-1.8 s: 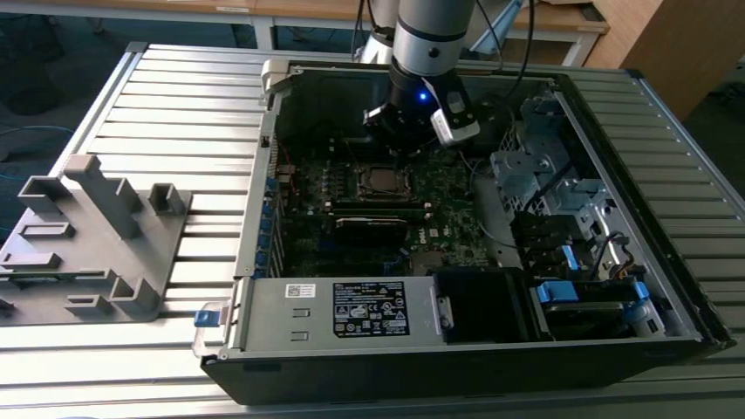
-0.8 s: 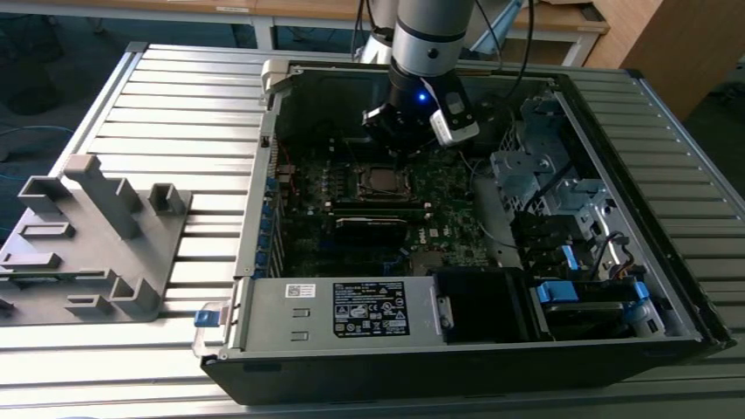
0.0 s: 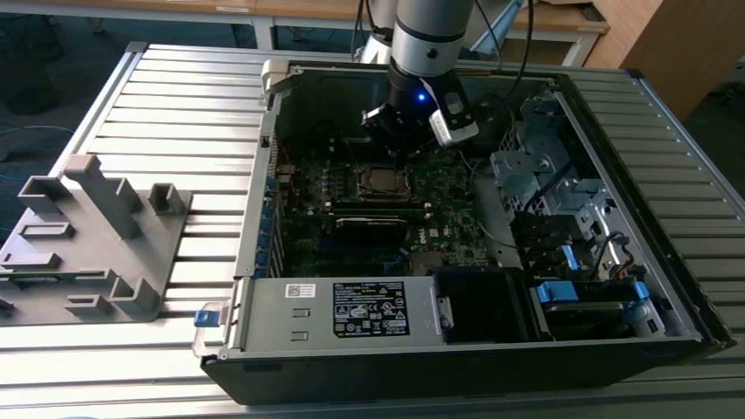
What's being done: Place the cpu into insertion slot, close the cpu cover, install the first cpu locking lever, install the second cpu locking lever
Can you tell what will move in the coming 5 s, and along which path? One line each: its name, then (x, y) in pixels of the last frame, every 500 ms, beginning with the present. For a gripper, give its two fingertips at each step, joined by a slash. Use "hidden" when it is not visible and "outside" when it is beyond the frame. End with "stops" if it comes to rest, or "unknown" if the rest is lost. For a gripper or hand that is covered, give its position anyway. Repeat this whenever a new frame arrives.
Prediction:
gripper: (401, 166)/(401, 166) (399, 167)/(399, 167) (398, 169)/(398, 169) (395, 169)/(395, 169) (391, 170)/(391, 170) (390, 172)/(390, 172) stops

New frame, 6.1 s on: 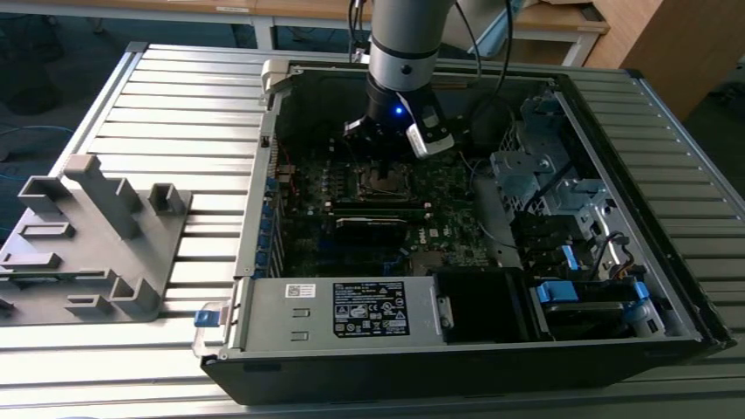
gripper: (386, 175)/(386, 175) (386, 175)/(386, 175) (386, 175)/(386, 175) (385, 175)/(385, 175) (380, 176)/(380, 176) (375, 176)/(375, 176) (373, 178)/(373, 178) stops

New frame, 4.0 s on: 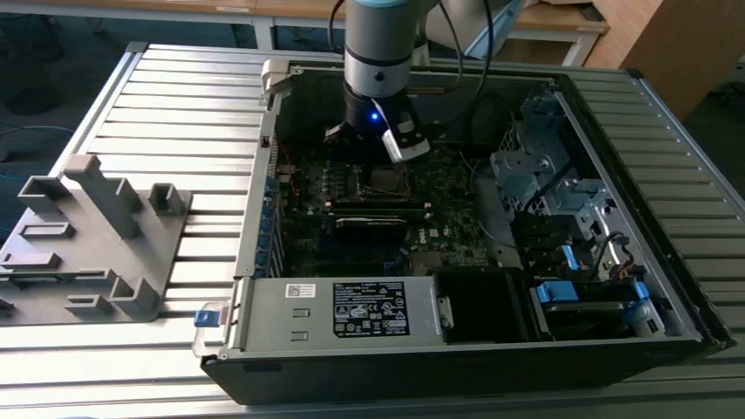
gripper: (370, 179)/(370, 179) (369, 180)/(369, 180) (369, 181)/(369, 181) (369, 181)/(369, 181) (370, 180)/(369, 180) (370, 179)/(369, 179) (370, 177)/(370, 177) (370, 176)/(370, 176) (374, 176)/(374, 176) (380, 176)/(380, 176) (386, 176)/(386, 176)

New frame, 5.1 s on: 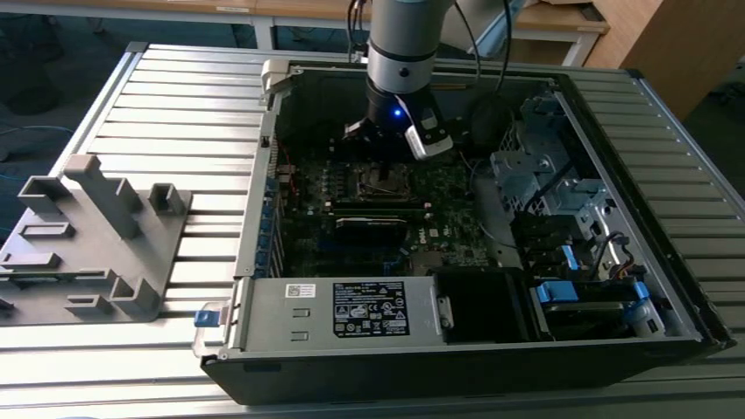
gripper: (387, 176)/(387, 176) (388, 176)/(388, 176) (388, 175)/(388, 175) (388, 171)/(388, 171) (388, 171)/(388, 171) (389, 170)/(389, 170) (389, 166)/(389, 166) (389, 162)/(389, 162) stops

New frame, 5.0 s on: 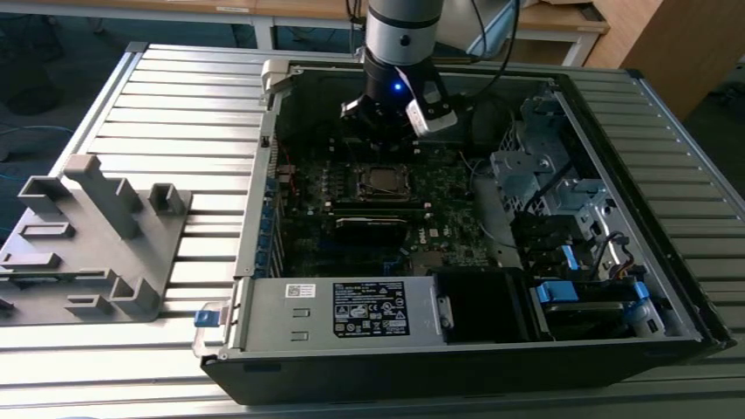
gripper: (385, 161)/(385, 161) (381, 161)/(381, 161) (381, 160)/(381, 160) (382, 158)/(381, 158) (382, 156)/(382, 156) (380, 156)/(380, 156) (374, 157)/(373, 157) (365, 157)/(365, 157) (358, 157)/(358, 157) (354, 157)/(354, 157) (352, 155)/(352, 155)

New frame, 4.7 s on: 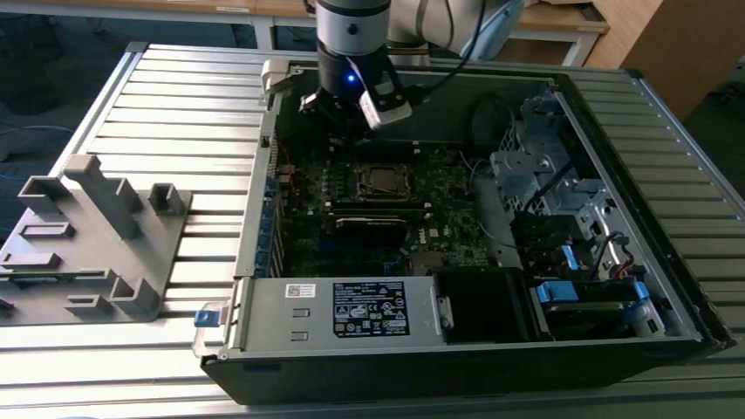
gripper: (353, 157)/(353, 157) (352, 153)/(351, 153) (349, 152)/(349, 152) (346, 152)/(346, 152) (346, 152)/(346, 152) (342, 153)/(342, 153) (341, 153)/(341, 153) (341, 148)/(340, 148) stops

